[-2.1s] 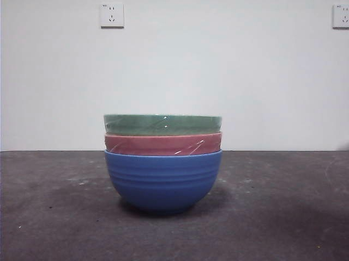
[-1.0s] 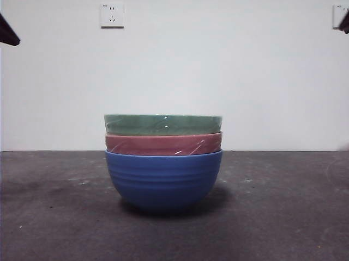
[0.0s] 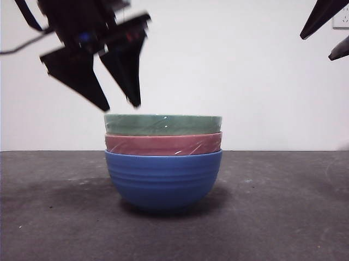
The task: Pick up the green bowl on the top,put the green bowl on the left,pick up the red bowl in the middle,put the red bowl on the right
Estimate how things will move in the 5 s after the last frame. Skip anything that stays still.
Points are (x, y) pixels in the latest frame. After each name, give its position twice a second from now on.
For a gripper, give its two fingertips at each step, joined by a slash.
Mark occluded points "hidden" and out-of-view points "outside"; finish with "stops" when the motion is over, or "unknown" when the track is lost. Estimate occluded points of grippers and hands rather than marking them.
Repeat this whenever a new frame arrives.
green bowl: (163, 146) (164, 146) (156, 125) (110, 75) (44, 125) (47, 177) stops
red bowl: (164, 165) (165, 165) (165, 163) (168, 164) (168, 164) (168, 164) (168, 164) (169, 164) (171, 161) (166, 126) (310, 79)
left gripper: (107, 110)/(137, 106) (114, 126)/(121, 125) (113, 100)/(119, 102) (70, 51)/(75, 52) (1, 106)/(5, 107) (3, 158)/(11, 159) (0, 128)/(25, 124) (0, 28)/(7, 7) (0, 34)/(2, 11) stops
right gripper: (302, 38)/(330, 58) (303, 38)/(330, 59) (303, 38)/(330, 59) (302, 38)/(330, 58) (301, 37)/(329, 57) (300, 35)/(327, 55) (266, 21)/(296, 48) (205, 112)/(238, 116) (212, 139)/(218, 138) (208, 104)/(215, 104) (343, 44)/(344, 43)

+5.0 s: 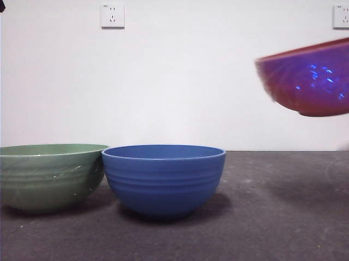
red bowl: (316, 77) (280, 161) (276, 177) stops
left gripper: (0, 33)/(3, 10) (0, 33)/(3, 10) (0, 31)/(5, 8) (0, 26)/(8, 4) outside outside outside outside outside outside outside
right gripper: (348, 41)/(348, 40) (320, 141)/(327, 140) (299, 110)/(318, 114) (280, 34)/(307, 44) outside outside outside outside outside outside outside

